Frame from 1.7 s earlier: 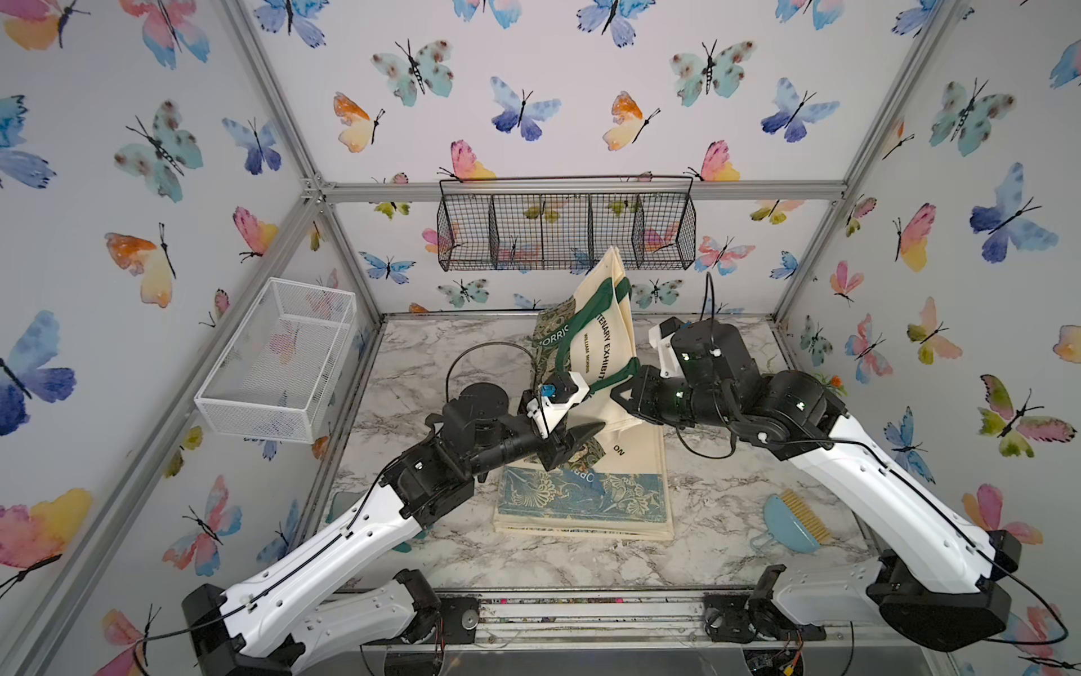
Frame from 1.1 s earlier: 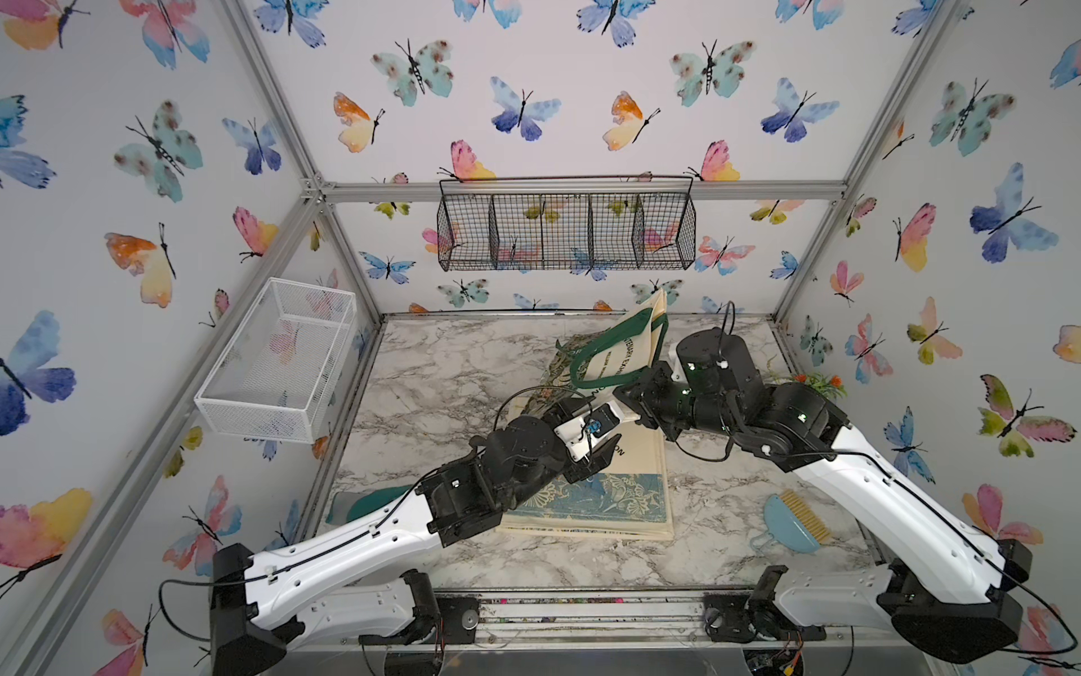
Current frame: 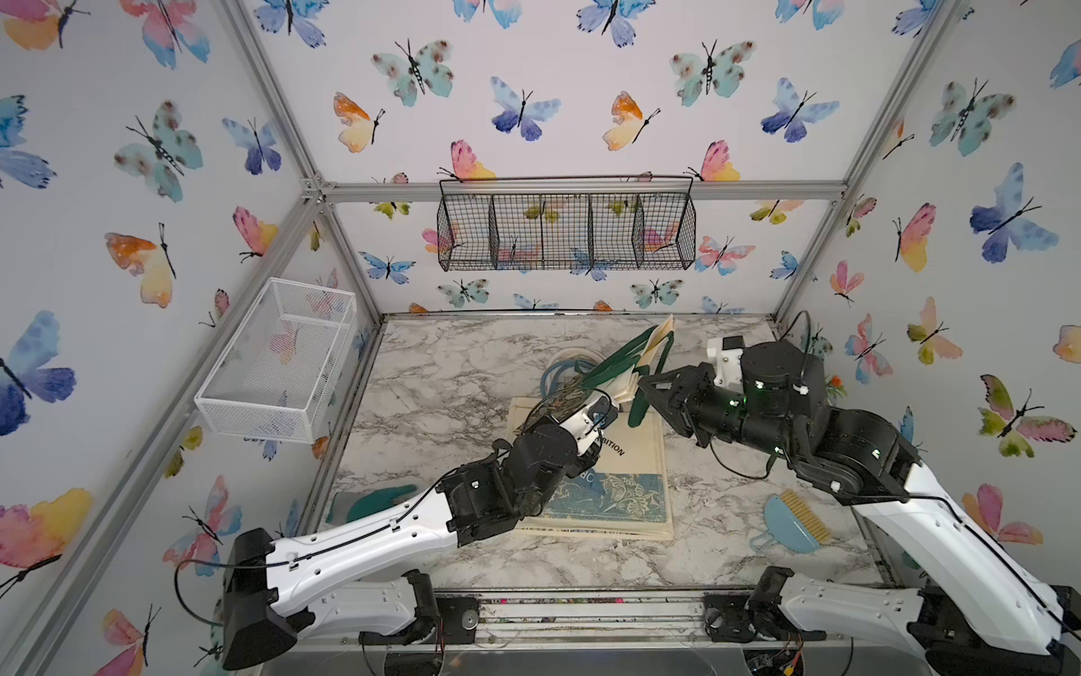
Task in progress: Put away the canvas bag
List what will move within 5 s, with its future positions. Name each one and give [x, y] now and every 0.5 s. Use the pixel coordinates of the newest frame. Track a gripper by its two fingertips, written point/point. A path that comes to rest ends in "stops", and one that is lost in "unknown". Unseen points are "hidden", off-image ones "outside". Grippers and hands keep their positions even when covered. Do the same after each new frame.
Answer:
canvas tote bag with green handles: [605, 387] [600, 392] [599, 395] [605, 394] [617, 393] [632, 386] [651, 392] [655, 433] [630, 439] [609, 422] [604, 419]
robot's left gripper: [585, 408]/[586, 410] [580, 411]/[582, 412] [576, 415]/[578, 416] [571, 399]/[596, 425] [590, 404]/[596, 409] [594, 424]/[598, 428] [599, 435]/[601, 437] [624, 487]/[626, 490] [562, 432]/[563, 433] [549, 411]/[551, 411] [543, 427]/[545, 427]
robot's right gripper: [644, 380]/[648, 391] [627, 389]/[638, 412] [606, 391]/[617, 413] [600, 402]/[602, 405] [616, 386]/[617, 388] [633, 378]/[634, 381] [649, 368]/[650, 371] [613, 386]/[615, 389] [562, 376]/[564, 377] [548, 358]/[550, 360] [551, 373]/[552, 375]

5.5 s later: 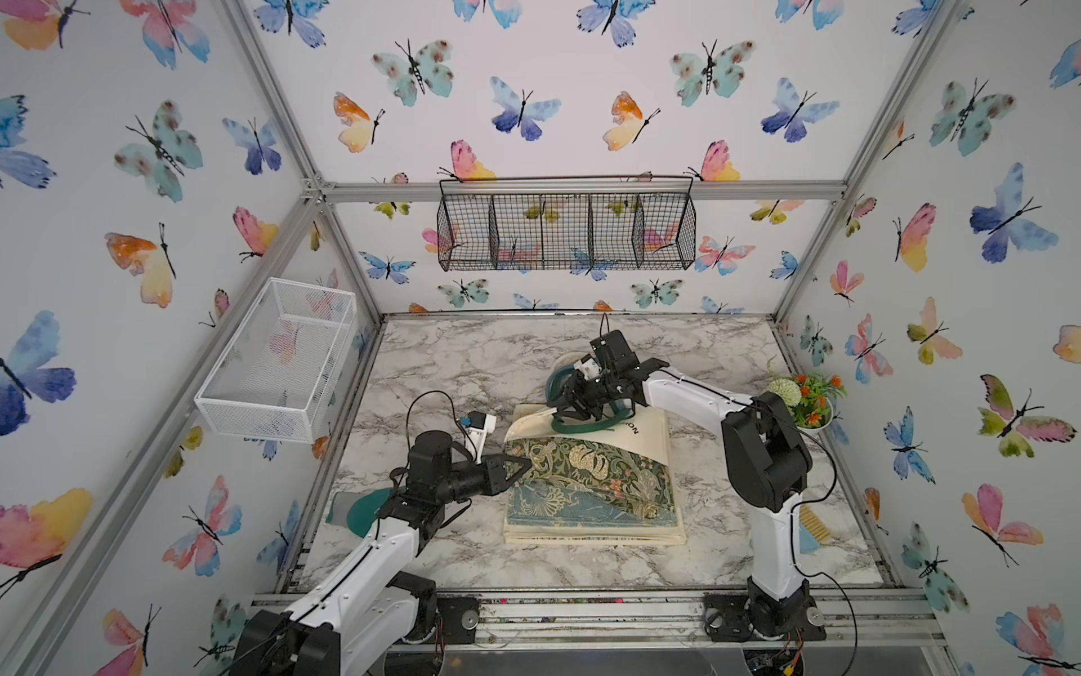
robot's left gripper: [526, 461]/[529, 461] [490, 434]/[508, 432] [515, 429]/[529, 428] [583, 461]/[594, 466] [581, 490]/[590, 492] [584, 488]/[593, 491] [577, 500]/[582, 502] [570, 501]/[575, 503] [547, 470]/[567, 475] [502, 451]/[523, 446] [496, 458]/[518, 452]
robot's right gripper: [548, 398]/[555, 405] [589, 350]/[601, 364] [616, 411]/[624, 422] [623, 424]/[626, 433] [625, 480]/[629, 489] [619, 454]/[619, 454] [598, 455]/[598, 455] [576, 439]/[576, 439] [634, 326]/[637, 332] [642, 440]/[660, 448] [636, 454]/[652, 463]

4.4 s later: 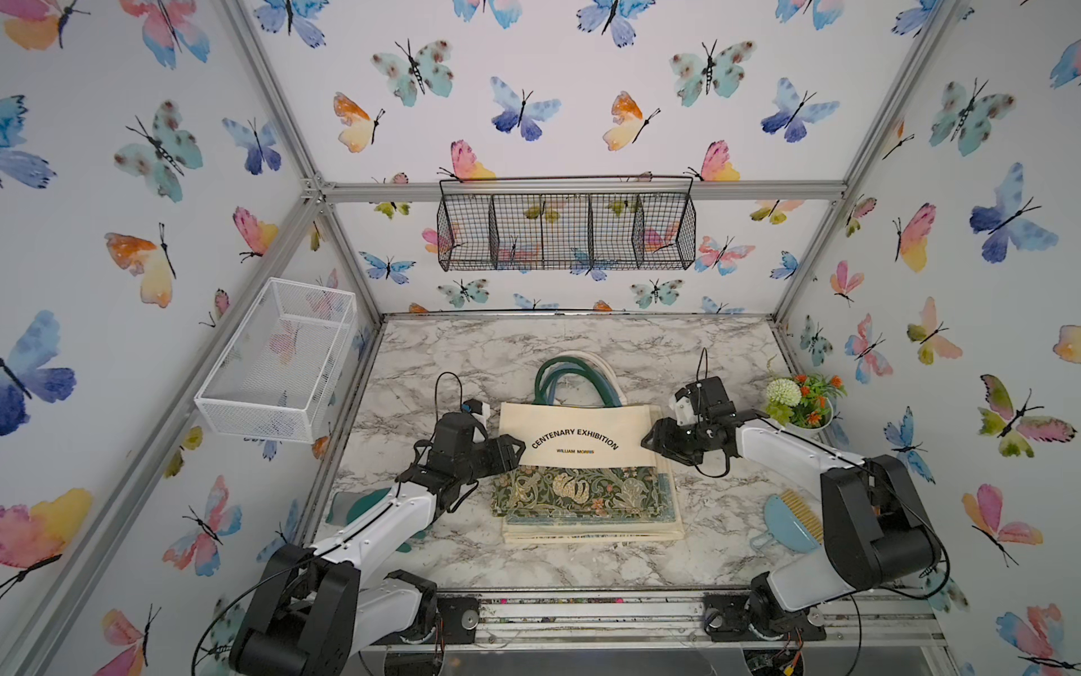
robot's left gripper: [503, 450]/[524, 445] [496, 457]/[518, 450] [501, 463]/[518, 457] [505, 459]/[516, 455] [514, 457]/[518, 456] [518, 459]/[522, 458] [523, 460]/[526, 459] [509, 460]/[527, 456] [569, 466]/[570, 466] [560, 484]/[560, 484] [532, 446]/[533, 446]
robot's right gripper: [641, 439]/[659, 447] [637, 453]/[653, 461] [631, 459]/[641, 467] [633, 447]/[635, 449] [637, 447]/[638, 449] [640, 449]/[642, 451] [644, 450]/[646, 451] [662, 446]/[679, 453] [634, 458]/[636, 460] [621, 487]/[621, 488] [634, 453]/[635, 453]

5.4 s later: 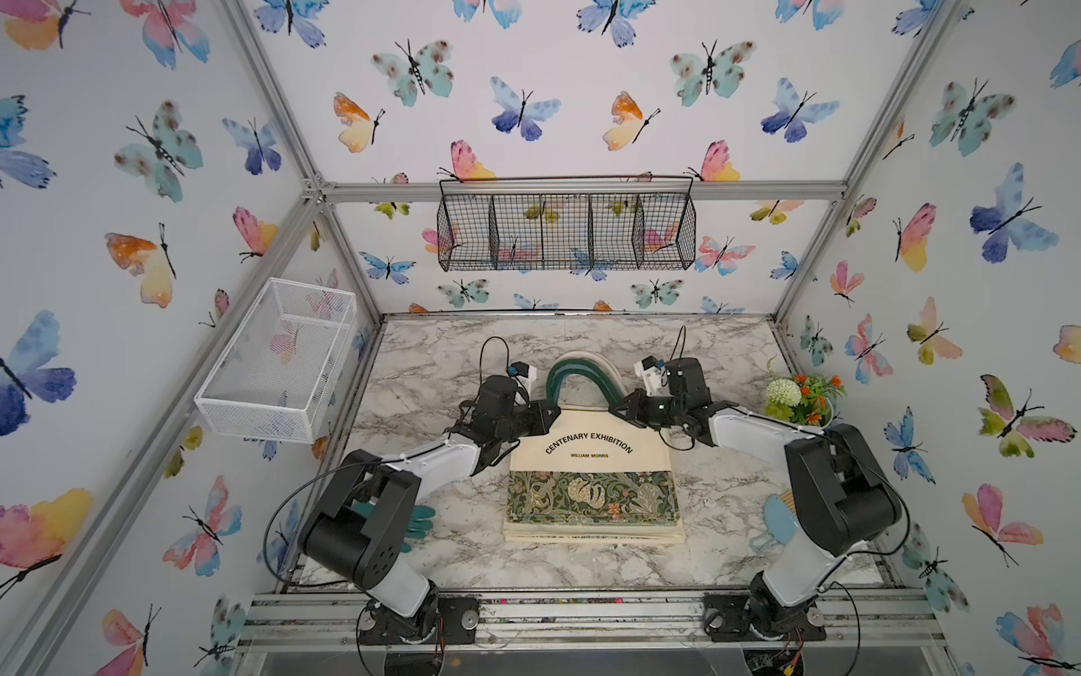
robot's left gripper: [558, 410]/[558, 410] [532, 450]/[533, 450] [570, 469]/[570, 470] [561, 503]/[561, 503] [512, 458]/[537, 454] [410, 430]/[453, 414] [421, 430]/[466, 431] [412, 415]/[455, 411] stops
robot's right gripper: [609, 406]/[609, 406] [626, 443]/[626, 443] [621, 460]/[621, 461] [613, 509]/[613, 509] [643, 442]/[662, 445] [711, 442]/[758, 449] [720, 417]/[766, 426] [719, 401]/[763, 408] [715, 404]/[758, 411] stops

